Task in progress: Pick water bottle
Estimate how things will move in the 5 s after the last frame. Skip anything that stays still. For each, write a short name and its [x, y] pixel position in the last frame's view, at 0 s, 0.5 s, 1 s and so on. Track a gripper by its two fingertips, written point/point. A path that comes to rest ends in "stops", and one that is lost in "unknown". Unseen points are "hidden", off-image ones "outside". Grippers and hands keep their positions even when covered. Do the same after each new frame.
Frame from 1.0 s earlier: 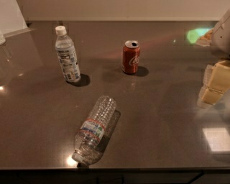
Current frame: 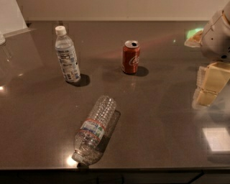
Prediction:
clear water bottle with red-edged label: [95, 128] [95, 128] [95, 128] [95, 128] [95, 128] [95, 128] [95, 128] [93, 127] [91, 123] [89, 107] [88, 91]
robot gripper: [185, 44]/[197, 108] [156, 54]/[180, 118] [128, 66]/[162, 129] [104, 76]/[147, 137] [91, 87]/[138, 141] [78, 98]/[129, 145] [75, 110]/[118, 144] [80, 118]/[104, 136] [80, 115]/[101, 132] [80, 101]/[99, 117] [80, 83]/[98, 100]

